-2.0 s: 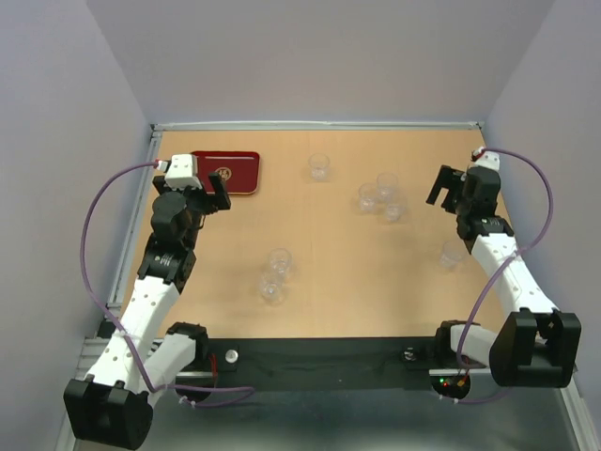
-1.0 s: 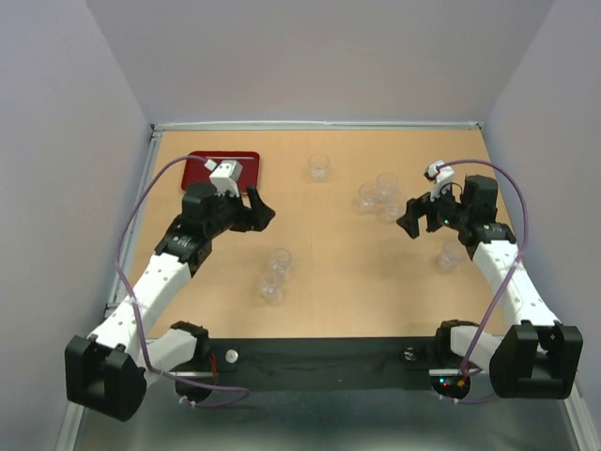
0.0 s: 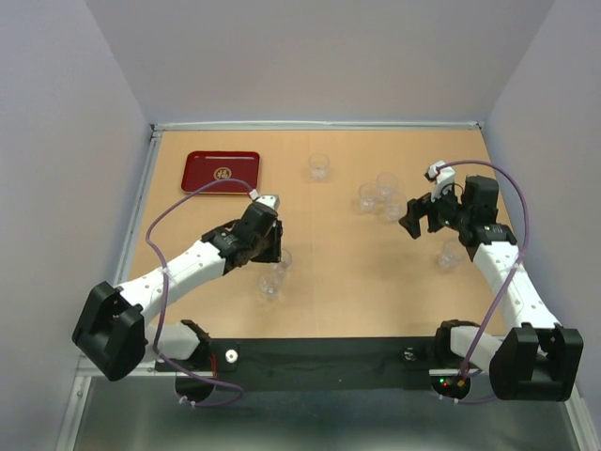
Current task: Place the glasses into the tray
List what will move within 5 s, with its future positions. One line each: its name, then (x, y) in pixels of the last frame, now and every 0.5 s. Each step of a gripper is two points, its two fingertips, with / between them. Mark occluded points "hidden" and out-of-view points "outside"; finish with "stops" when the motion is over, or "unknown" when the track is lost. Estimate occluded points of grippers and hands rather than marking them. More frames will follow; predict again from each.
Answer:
clear glass: (280, 262) (274, 254) (234, 194) (196, 154) stops
robot's left gripper: (268, 253)/(280, 254) (270, 260)/(270, 260) (236, 207)/(236, 207) (185, 156)/(185, 156) (184, 158)/(184, 158) (180, 161)/(193, 153) (172, 150)/(194, 138) (186, 183)/(210, 175) (197, 211)/(220, 203) (178, 213)/(205, 206) (175, 215)/(202, 206)
robot's right gripper: (399, 220)/(424, 204) (399, 222)/(424, 206) (400, 221)/(425, 205) (399, 220)/(424, 203) (399, 221)/(424, 204) (399, 221)/(424, 204) (396, 226)/(418, 206) (379, 248)/(388, 224) (319, 260)/(323, 237) (274, 282)/(286, 261) (278, 271)/(279, 269)

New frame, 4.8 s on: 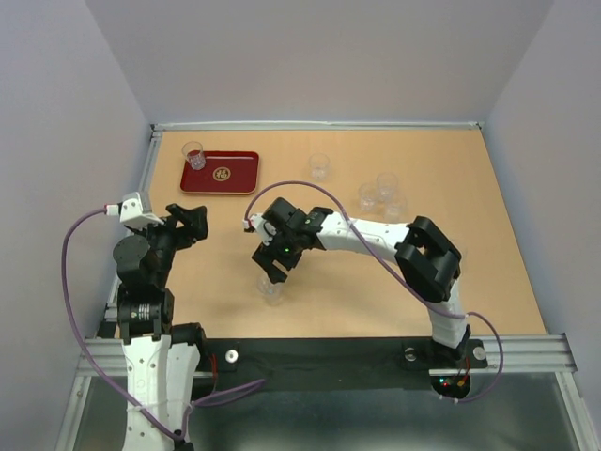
clear glass: (270, 287) (267, 257) (253, 211) (244, 180) (242, 173) stops
robot's left gripper: (176, 214)/(203, 206) (174, 215)/(201, 207) (171, 217)/(197, 207) (172, 217)/(198, 208) (172, 217)/(198, 208) (173, 217)/(198, 208) (173, 217)/(198, 208) (175, 217)/(202, 208) (195, 211)/(219, 201) (222, 186)/(246, 177) (224, 176)/(239, 171)
robot's right gripper: (273, 280)/(284, 262) (276, 256)/(277, 256) (248, 191)/(248, 190) (253, 171)/(253, 171) (249, 163)/(249, 162) (248, 169)/(253, 166) (242, 173)/(258, 162) (243, 152)/(266, 127) (331, 237)/(345, 206) (397, 228)/(427, 216) (401, 220)/(431, 210)

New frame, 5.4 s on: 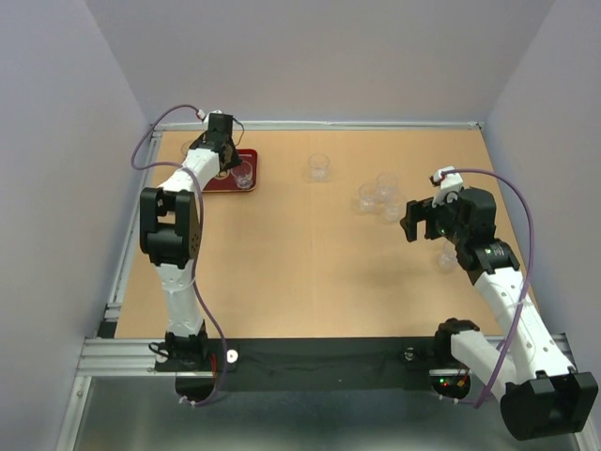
clear glass: (242, 175) (238, 168) (228, 158) (222, 155) stops
robot's left gripper: (228, 166)/(233, 164) (230, 172)/(232, 172) (219, 158)/(220, 157) (208, 154)/(210, 153) (207, 153)/(214, 151) (204, 132)/(219, 128) (262, 143)/(280, 140) (299, 163)/(315, 161) (302, 159)/(318, 157) (308, 160)/(312, 160) (307, 159)/(308, 159)
robot's right gripper: (401, 220)/(432, 210) (402, 220)/(433, 209) (403, 219)/(434, 209) (403, 219)/(435, 209) (404, 219)/(435, 210) (401, 221)/(431, 209) (390, 228)/(416, 213) (388, 227)/(412, 212) (392, 225)/(416, 210) stops

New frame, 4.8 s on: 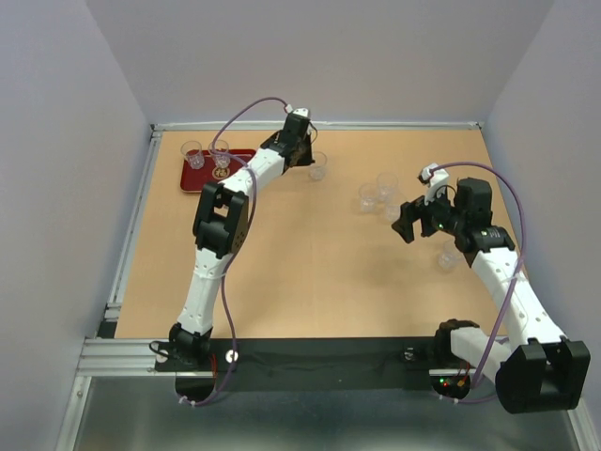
clear glass: (317, 165) (300, 157) (241, 140) (244, 154) stops
clear glass: (452, 255) (452, 255) (452, 255) (452, 255) (452, 255) (452, 255) (452, 255) (451, 256) (448, 255) (417, 245) (360, 232)
robot's left gripper: (308, 160)/(309, 160) (290, 151)/(291, 151) (231, 137)/(232, 137) (234, 149)/(235, 149) (230, 149)/(240, 147) (226, 126)/(246, 121) (204, 158)/(231, 154) (207, 185)/(233, 184) (217, 183)/(243, 185) (258, 195)/(280, 198) (321, 233)/(343, 236)
robot's right gripper: (392, 224)/(417, 209) (394, 223)/(419, 207) (394, 223)/(419, 207) (394, 223)/(419, 207) (394, 223)/(419, 207) (402, 219)/(430, 204) (451, 236)/(483, 231) (452, 260)/(475, 255) (457, 256)/(457, 256) (426, 235)/(426, 234) (361, 229)/(361, 228)

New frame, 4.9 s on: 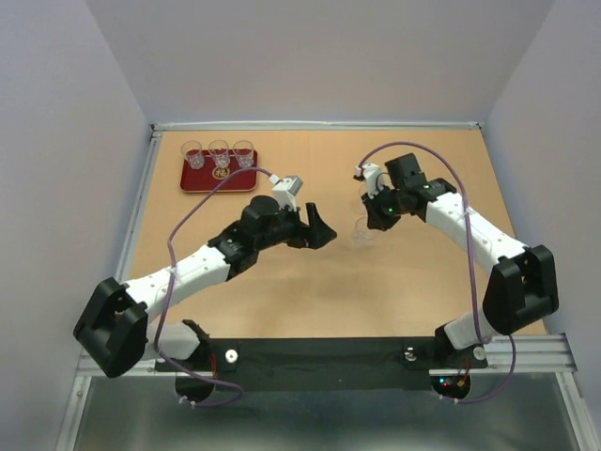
clear glass: (363, 232) (350, 232) hidden hidden (251, 193) (224, 177) (197, 172) (190, 169) stops
robot's left gripper: (314, 229)/(336, 233) (335, 229)/(354, 228) (336, 222)/(342, 221) (331, 221)/(331, 221) (282, 207)/(282, 207) (210, 182)/(210, 182) (185, 176)/(185, 176) (182, 169)/(182, 169) (178, 178)/(185, 171) (166, 168)/(180, 154) (184, 181)/(202, 168)
robot's right gripper: (369, 226)/(370, 225) (355, 226)/(355, 226) (353, 221)/(354, 220) (342, 224)/(360, 208) (375, 227)/(399, 208) (390, 237)/(415, 219) (393, 231)/(419, 214) (395, 230)/(422, 213) (397, 229)/(424, 212) (398, 228)/(426, 212) (405, 224)/(435, 214)

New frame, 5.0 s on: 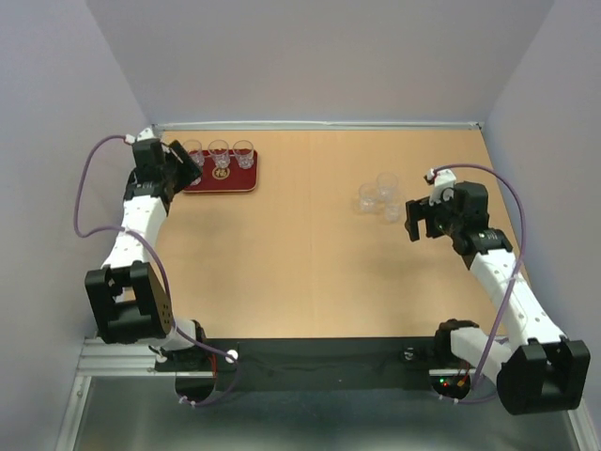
clear glass: (394, 209) (394, 209) (396, 207) (398, 206) (402, 211) (392, 219) (388, 221) (388, 221) (389, 221) (386, 219) (368, 224)
robot's left gripper: (184, 181)/(202, 169) (224, 193)/(243, 190) (235, 194)/(253, 194) (241, 195)/(258, 196) (306, 219)/(321, 220) (366, 217)/(384, 215) (369, 213)/(380, 211) (376, 213)/(379, 213) (376, 213)/(379, 213) (375, 212)/(377, 212) (359, 223)/(360, 223)
robot's right gripper: (405, 224)/(435, 214) (394, 203)/(420, 198) (405, 198)/(416, 197) (407, 201)/(407, 201) (414, 200)/(414, 200) (398, 214)/(398, 214) (396, 213)/(396, 213) (395, 213)/(395, 213) (395, 214)/(395, 213) (388, 214)/(397, 211) (390, 207)/(415, 197)

